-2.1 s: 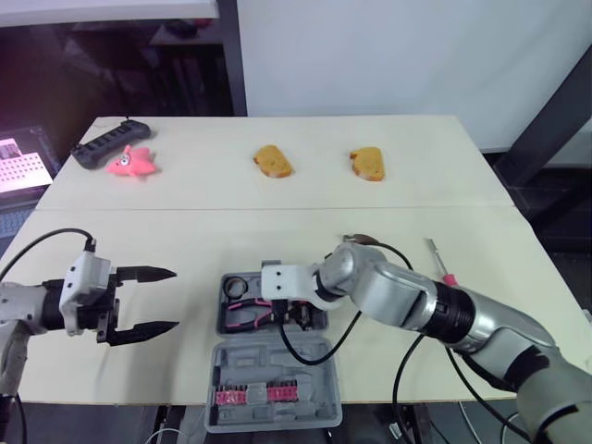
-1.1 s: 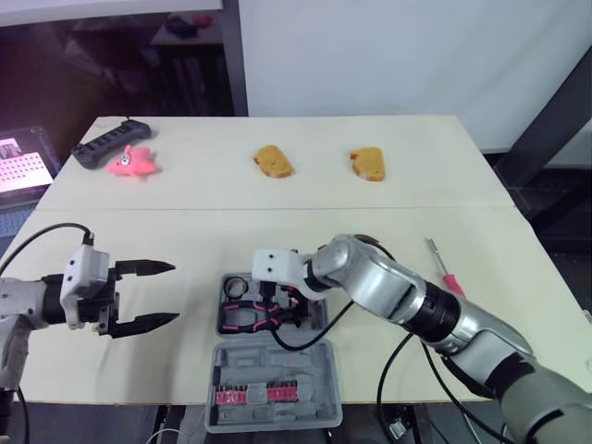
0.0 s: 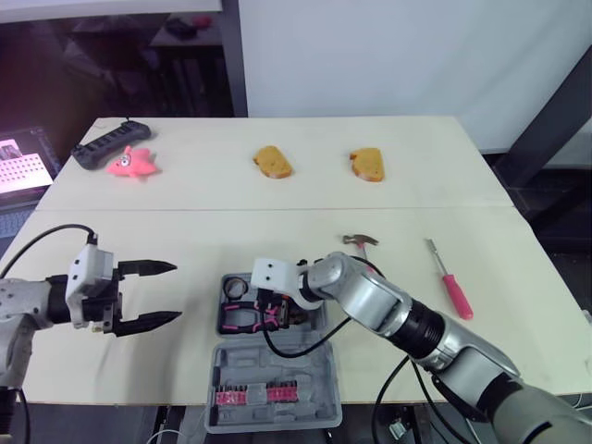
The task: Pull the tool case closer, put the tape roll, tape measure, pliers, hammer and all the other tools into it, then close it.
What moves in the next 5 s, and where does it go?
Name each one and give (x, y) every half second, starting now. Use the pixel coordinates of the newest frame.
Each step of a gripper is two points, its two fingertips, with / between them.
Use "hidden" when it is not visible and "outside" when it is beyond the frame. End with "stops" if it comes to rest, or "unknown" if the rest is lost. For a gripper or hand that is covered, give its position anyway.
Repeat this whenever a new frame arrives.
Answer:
gray tool case: (274, 352) (274, 352) (274, 352) (274, 353) (275, 354) (276, 354) (277, 338) (280, 315) stops
pink and black pliers: (262, 316) (262, 316) (262, 316) (263, 317) (263, 318) (264, 319) (267, 305) (271, 287) stops
clear tester screwdriver: (105, 302) (105, 302) (105, 302) (106, 303) (107, 305) (108, 306) (112, 302) (117, 297) stops
left gripper: (178, 267)/(182, 313) (178, 264)/(184, 309) (179, 264)/(185, 307) (187, 285)/(192, 318) (197, 312)/(201, 332) (208, 339)/(209, 345) (221, 326)/(222, 329) (234, 302)/(236, 305) (239, 294)/(241, 297) (240, 293)/(242, 296) (238, 298)/(240, 301)
right gripper: (275, 311)/(276, 323) (272, 310)/(273, 318) (278, 312)/(279, 318) (297, 319)/(297, 324) (319, 326)/(318, 330) (340, 333)/(339, 337) (334, 321)/(333, 324) (325, 301)/(324, 304) stops

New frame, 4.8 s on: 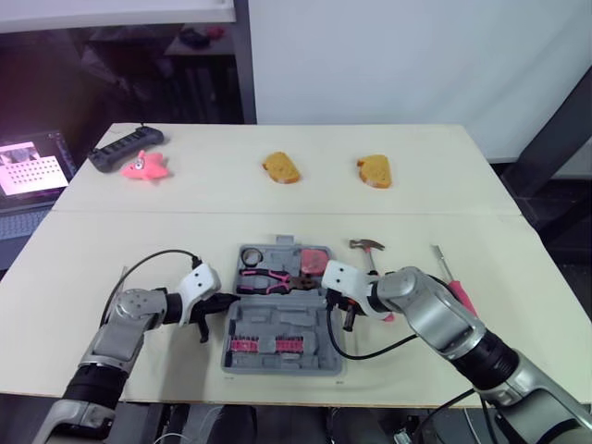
clear tester screwdriver: (117, 297) (116, 299) (112, 301) (109, 302) (107, 302) (106, 302) (106, 302) (108, 301) (111, 299) (114, 296) (118, 295)
left gripper: (239, 296)/(240, 299) (237, 301)/(239, 303) (234, 301)/(236, 304) (220, 300)/(222, 303) (151, 293)/(162, 306) (75, 284)/(103, 310) (71, 283)/(105, 301) (82, 284)/(115, 293) (113, 289)/(127, 294) (129, 289)/(135, 292) (130, 290)/(135, 292)
right gripper: (327, 296)/(327, 300) (326, 300)/(325, 303) (323, 300)/(322, 303) (330, 298)/(329, 301) (396, 289)/(387, 304) (471, 272)/(449, 308) (454, 254)/(432, 290) (390, 240)/(373, 281) (334, 258)/(325, 306) (312, 264)/(306, 314) (312, 263)/(305, 313)

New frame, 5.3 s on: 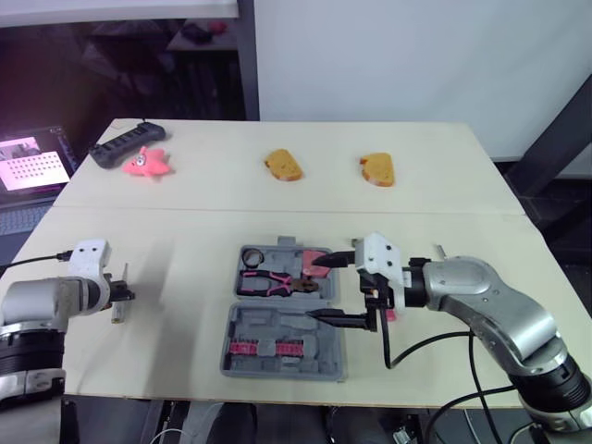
gray tool case: (284, 314) (284, 314) (284, 314) (284, 314) (284, 314) (284, 314) (285, 313) (286, 313) (290, 306) stops
pink and black pliers: (275, 284) (275, 284) (275, 284) (275, 284) (275, 284) (275, 284) (275, 284) (277, 283) (280, 277) stops
clear tester screwdriver: (121, 295) (151, 294) (181, 292) (206, 295) (241, 299) (264, 305) (268, 309) (270, 310) (276, 303) stops
left gripper: (132, 294)/(135, 297) (162, 290)/(165, 293) (192, 286)/(194, 290) (222, 292)/(222, 296) (250, 300)/(250, 303) (266, 305)/(265, 309) (272, 309)/(270, 313) (276, 312)/(274, 315) (278, 298)/(276, 327) (273, 287)/(270, 301) (268, 287)/(267, 290)
right gripper: (312, 263)/(305, 313) (314, 263)/(306, 311) (316, 263)/(306, 310) (318, 263)/(306, 308) (322, 270)/(309, 315) (325, 274)/(311, 320) stops

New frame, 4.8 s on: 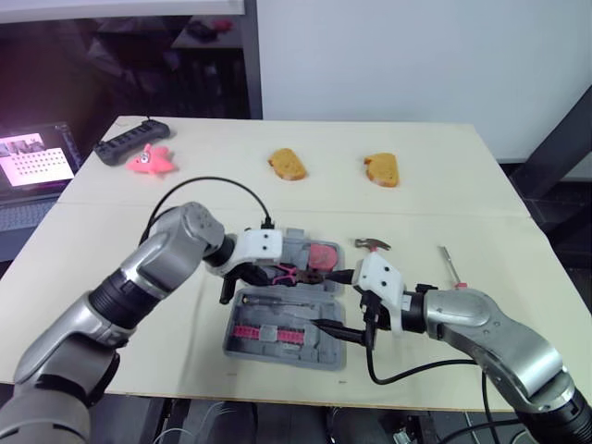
left gripper: (269, 281)/(267, 285) (267, 295)/(265, 299) (269, 296)/(267, 300) (254, 261)/(253, 264) (140, 267)/(155, 286) (79, 284)/(103, 314) (90, 281)/(115, 311) (168, 274)/(189, 310) (205, 270)/(223, 309) stops
right gripper: (325, 277)/(310, 320) (326, 277)/(311, 321) (327, 280)/(313, 323) (343, 276)/(328, 318) (443, 287)/(420, 322) (496, 297)/(469, 327) (487, 296)/(460, 327) (418, 264)/(391, 285) (386, 257)/(359, 264) (380, 262)/(356, 264) (371, 261)/(362, 263)

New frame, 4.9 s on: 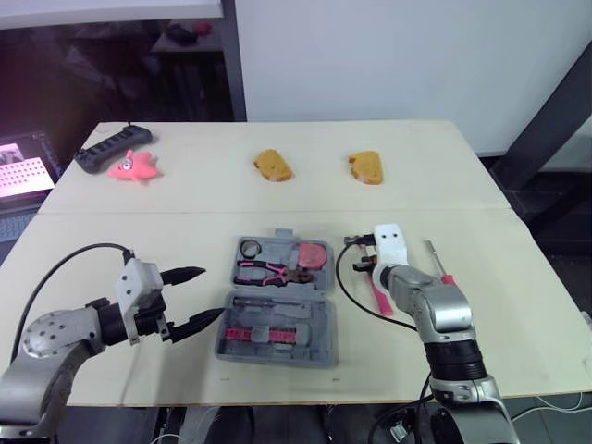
pink-handled hammer: (372, 276) (371, 280) (370, 284) (371, 291) (372, 299) (373, 309) (375, 320) (377, 332) (378, 334) (379, 334) (374, 314)
left gripper: (206, 269)/(226, 308) (208, 270)/(226, 308) (210, 270)/(227, 309) (210, 271)/(228, 309) (209, 271)/(228, 310) (207, 273)/(224, 313) (203, 276)/(216, 319) (200, 279)/(207, 326) (203, 284)/(208, 333) (207, 290)/(210, 341) (211, 291)/(213, 342)
right gripper: (371, 262)/(363, 264) (372, 257)/(358, 262) (372, 252)/(353, 261) (372, 257)/(353, 265) (369, 269)/(358, 273) (374, 275)/(361, 279) (388, 272)/(363, 283) (401, 270)/(364, 288) (394, 277)/(369, 294) (382, 288)/(374, 301) (374, 285)/(375, 295)

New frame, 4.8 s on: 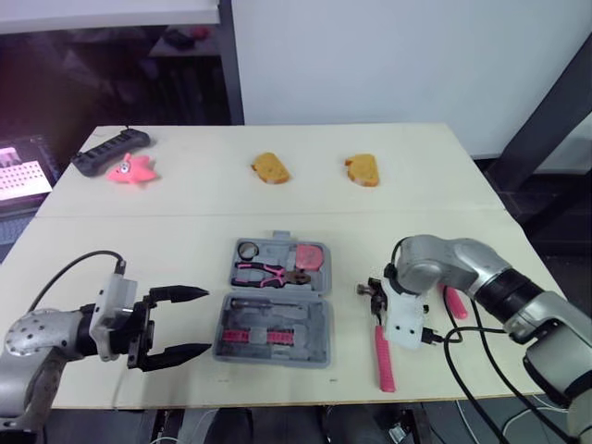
pink-handled hammer: (380, 334) (364, 284) (365, 282) (369, 299) (367, 301) (366, 301) (366, 301) (369, 293) (347, 295) (306, 308) (276, 313)
left gripper: (210, 293)/(212, 345) (213, 289)/(216, 338) (216, 287)/(218, 336) (217, 290)/(218, 340) (217, 292)/(217, 342) (217, 291)/(218, 340) (217, 290)/(218, 338) (216, 289)/(217, 336) (207, 293)/(207, 341) (193, 300)/(191, 350) (182, 305)/(178, 357)
right gripper: (375, 294)/(377, 305) (372, 271)/(371, 279) (374, 291)/(369, 295) (374, 309)/(363, 310) (393, 298)/(367, 304) (396, 302)/(365, 308) (380, 309)/(359, 311) (378, 304)/(367, 306) (358, 304)/(352, 308) (322, 309)/(319, 314) (294, 308)/(293, 315)

